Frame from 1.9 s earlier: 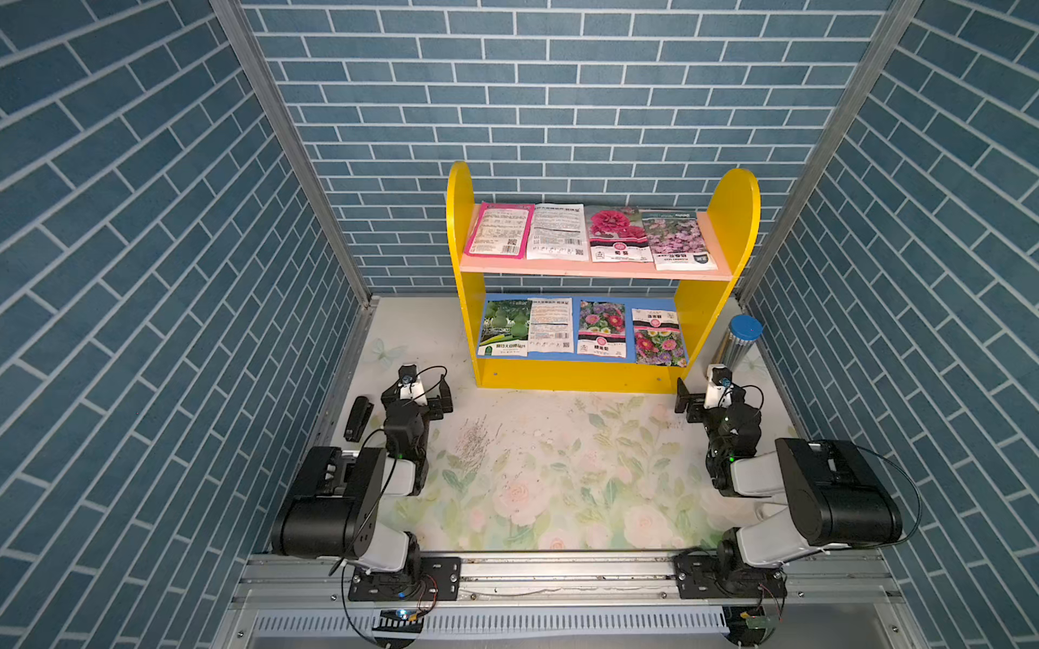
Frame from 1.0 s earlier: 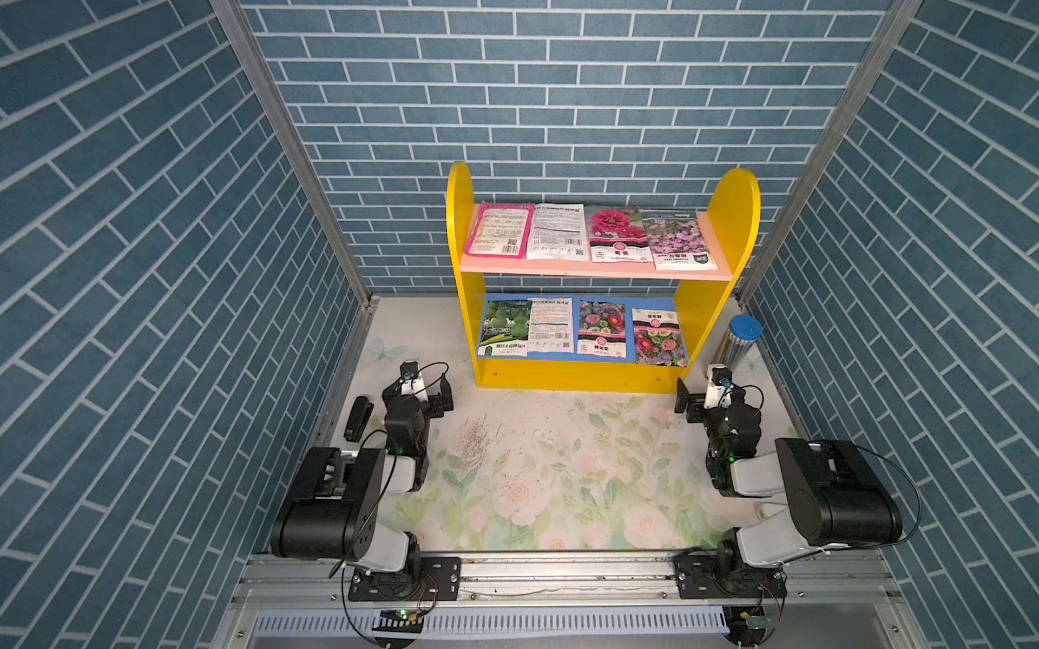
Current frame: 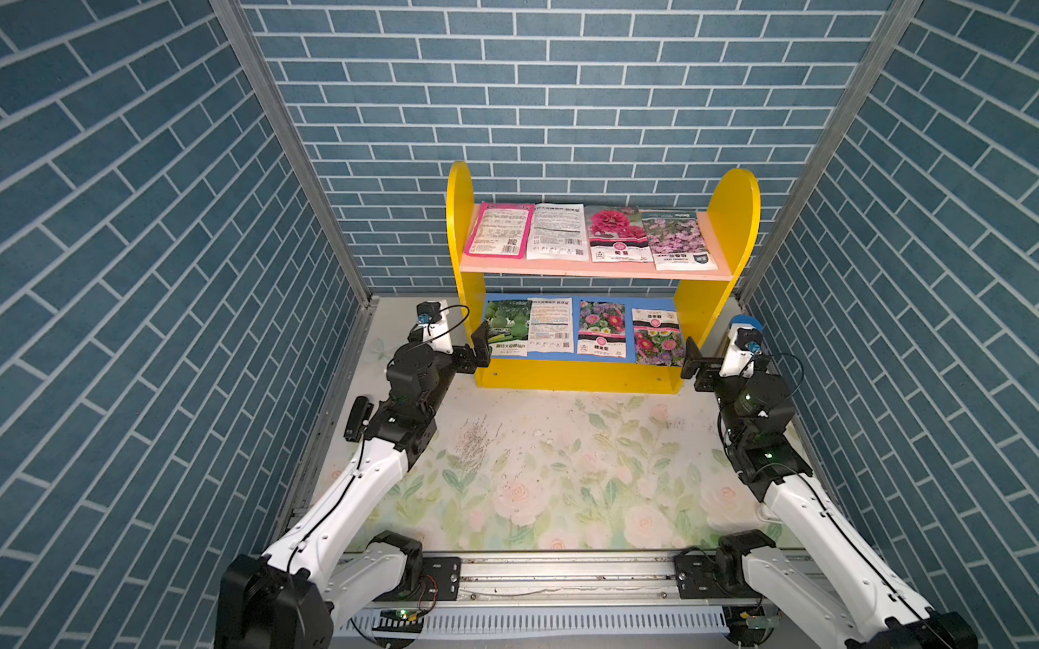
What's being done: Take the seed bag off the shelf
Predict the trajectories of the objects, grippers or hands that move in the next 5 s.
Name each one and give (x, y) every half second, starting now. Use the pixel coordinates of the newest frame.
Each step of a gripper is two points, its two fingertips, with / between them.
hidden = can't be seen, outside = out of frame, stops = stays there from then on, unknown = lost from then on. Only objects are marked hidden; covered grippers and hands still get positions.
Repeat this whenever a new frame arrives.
robot's left gripper: (443, 322)/(487, 324) (459, 318)/(502, 324) (486, 305)/(521, 319) (500, 278)/(535, 295) (513, 273)/(550, 294) (525, 285)/(561, 302) (525, 286)/(562, 302) (522, 288)/(561, 309) (517, 289)/(555, 317) stops
robot's right gripper: (688, 339)/(737, 341) (662, 299)/(715, 291) (652, 239)/(708, 229) (665, 226)/(718, 220) (660, 232)/(708, 225) (665, 253)/(710, 248) (670, 255)/(716, 252) (710, 277)/(757, 275) (703, 296)/(735, 301) (719, 286)/(736, 296) (713, 277)/(721, 285)

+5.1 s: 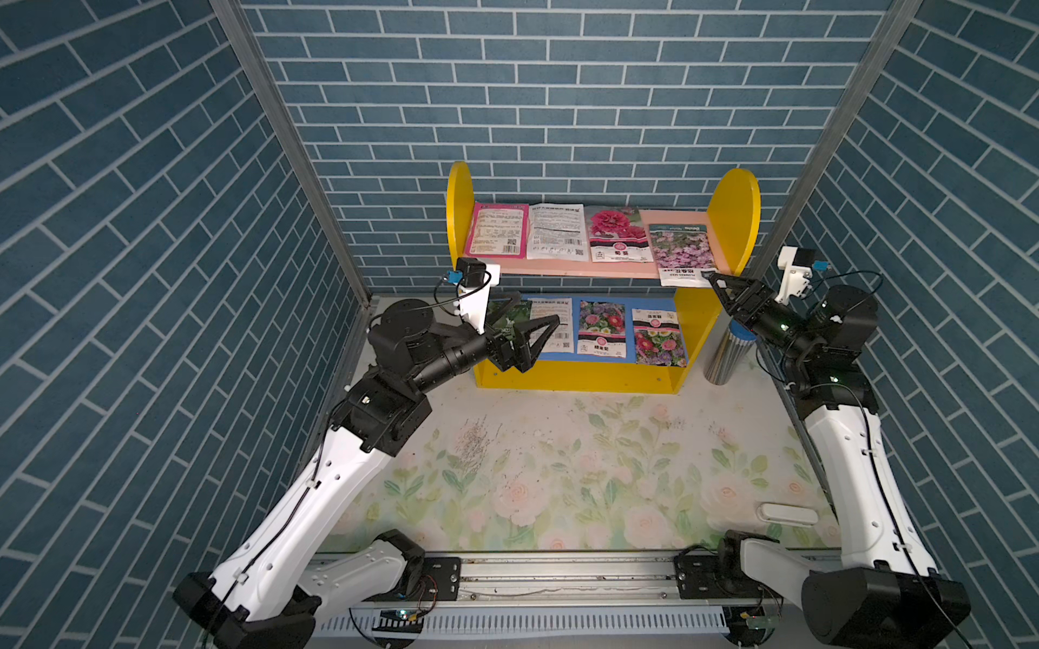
seed bag with small purple flowers: (685, 255) (684, 248) (689, 251) (689, 260) (678, 269) (661, 282) (654, 295) (646, 346) (654, 401) (654, 422) (653, 425)
robot's left gripper: (521, 295)/(558, 320) (523, 296)/(560, 320) (539, 299)/(570, 317) (588, 299)/(610, 311) (637, 299)/(645, 308) (651, 300)/(652, 302) (644, 307)/(645, 308) (637, 358)/(639, 358) (645, 408)/(647, 408) (650, 429)/(653, 429) (652, 433)/(654, 432)
robot's right gripper: (712, 276)/(720, 284) (713, 274)/(715, 277) (719, 279)/(719, 280) (719, 295)/(719, 294) (717, 310)/(717, 309) (708, 321)/(708, 320) (709, 322)/(717, 308) (707, 351)/(736, 340) (702, 395)/(734, 392) (702, 401)/(737, 402) (702, 402)/(739, 403)

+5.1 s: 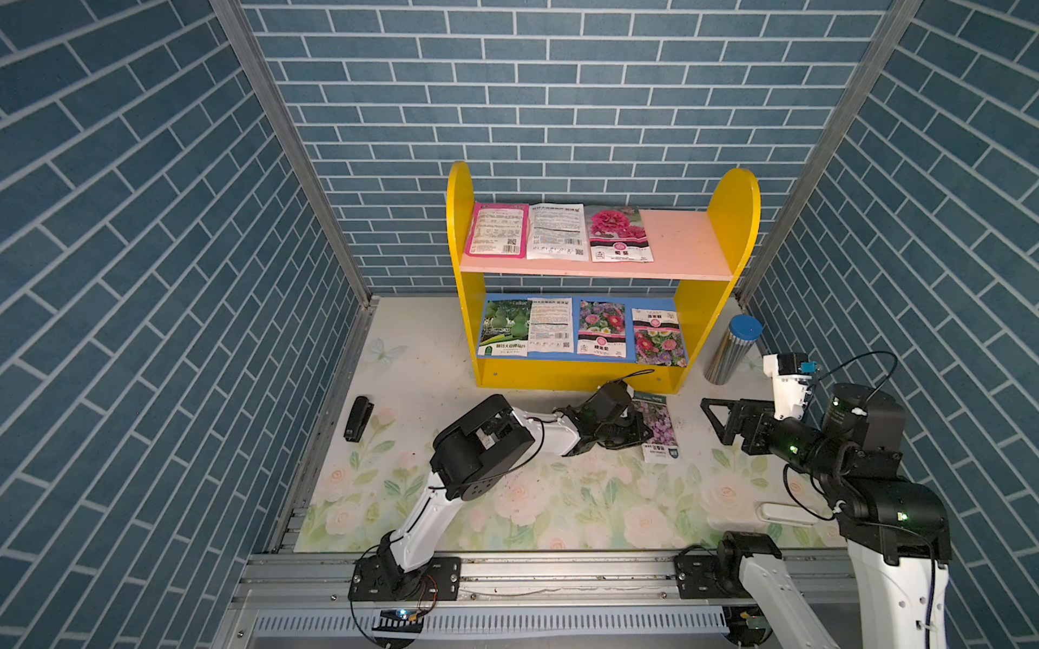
seed bag with large pink flower: (619, 234) (619, 234) (619, 234) (619, 234) (619, 234) (619, 234) (619, 234) (619, 235) (621, 239) (632, 257) (635, 260)
robot's left gripper: (650, 434)/(652, 433) (643, 430)/(650, 428) (632, 425)/(655, 420) (611, 426)/(646, 420) (602, 405)/(641, 409) (570, 354)/(613, 369) (523, 330)/(573, 349) (514, 332)/(565, 351) (512, 332)/(563, 350) (524, 334)/(574, 350) (549, 314)/(596, 322)
robot's right gripper: (703, 402)/(739, 403) (703, 402)/(740, 404) (705, 402)/(743, 404) (703, 400)/(741, 400) (694, 375)/(726, 370) (664, 333)/(697, 324) (636, 262)/(676, 253) (614, 225)/(654, 218) (605, 242)/(643, 234) (621, 266)/(660, 257) (626, 263)/(667, 252)

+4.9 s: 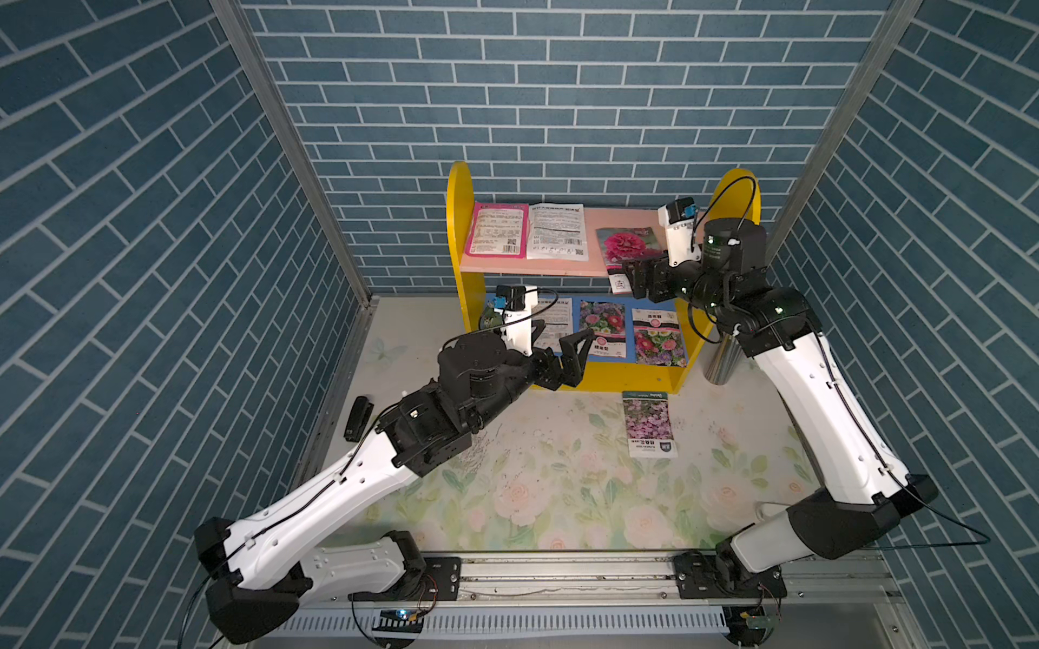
seed bag with large pink flower: (635, 260) (635, 260) (635, 260) (635, 260) (635, 260) (642, 253) (633, 266) (624, 299) (625, 304) (630, 305) (632, 341)
robot's left gripper: (544, 322)/(592, 333) (569, 300)/(608, 295) (587, 295)/(619, 284) (601, 288)/(626, 276) (616, 284)/(629, 277) (625, 279)/(626, 278) (608, 304)/(609, 305) (593, 339)/(594, 341) (590, 344)/(591, 346) (586, 340)/(593, 351) (557, 340)/(588, 366)
robot's right gripper: (623, 264)/(663, 254) (652, 279)/(694, 260) (674, 336)/(711, 302) (680, 342)/(718, 306) (682, 346)/(720, 311) (682, 357)/(718, 329) (663, 348)/(690, 323) (642, 331)/(654, 309) (645, 327)/(653, 309) (647, 318)/(648, 317) (649, 351)/(650, 350)

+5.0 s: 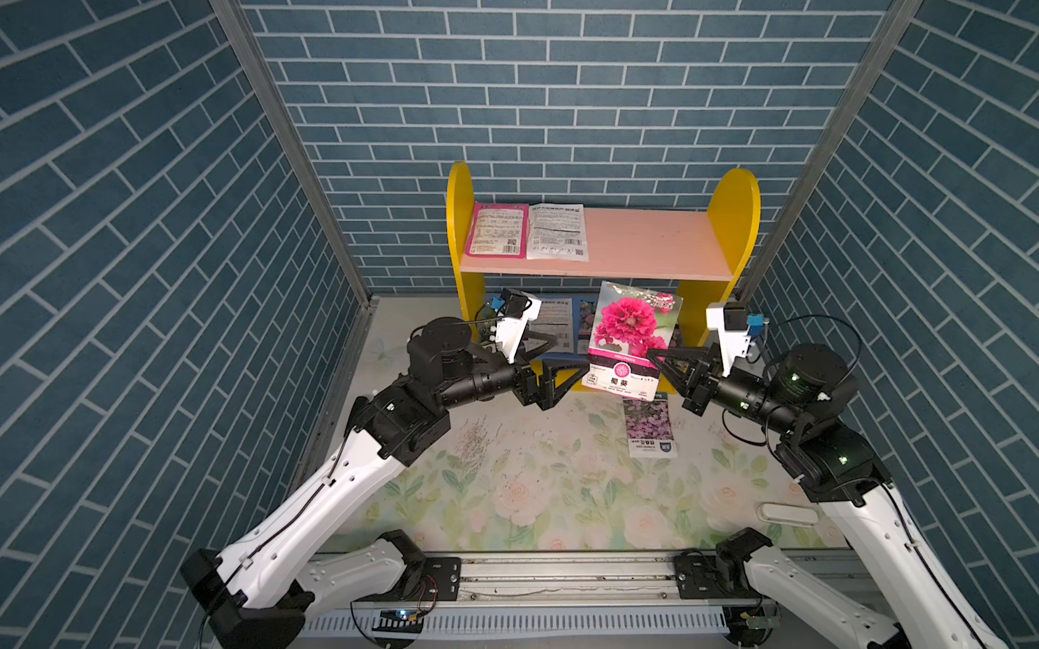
seed bag with large pink flower: (632, 341) (622, 404) (608, 426) (600, 431) stops
robot's left gripper: (557, 340)/(588, 366) (540, 358)/(572, 383) (525, 380)/(559, 404) (513, 383)/(550, 404) (516, 385)/(553, 404) (516, 388)/(553, 407) (516, 387)/(554, 405) (531, 358)/(570, 375) (553, 272)/(597, 290) (555, 217)/(607, 227) (554, 238)/(601, 246)
robot's right gripper: (649, 351)/(650, 350) (637, 408)/(638, 408) (621, 427)/(622, 427) (613, 435)/(614, 435) (612, 426)/(613, 426) (610, 427)/(617, 426) (615, 414)/(626, 413) (614, 388)/(645, 379) (638, 352)/(671, 336) (659, 338)/(699, 319) (669, 337)/(710, 316)

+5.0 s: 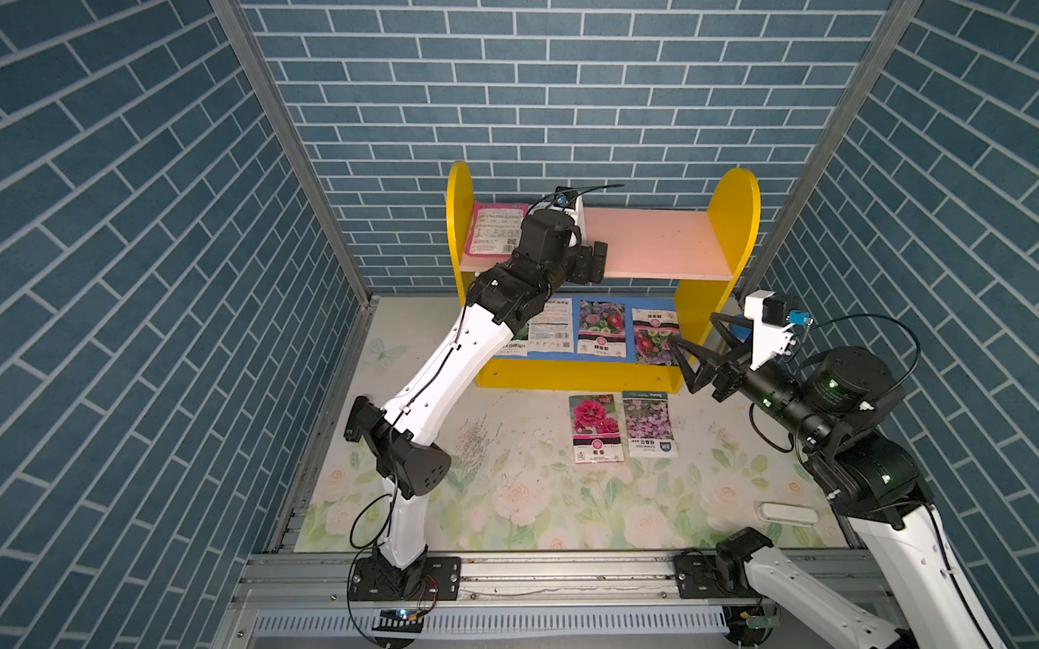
white seed bag with printed text: (557, 232) (557, 232) (557, 232) (557, 232) (557, 232) (557, 232) (557, 232) (558, 230) (569, 233) (581, 238) (583, 240)
robot's left gripper: (554, 238)/(601, 246) (563, 241)/(609, 248) (564, 243)/(611, 249) (549, 221)/(599, 226) (548, 231)/(596, 236) (561, 240)/(607, 244) (548, 235)/(596, 240) (534, 230)/(580, 234) (544, 235)/(588, 240) (558, 247)/(602, 252) (562, 244)/(607, 248)

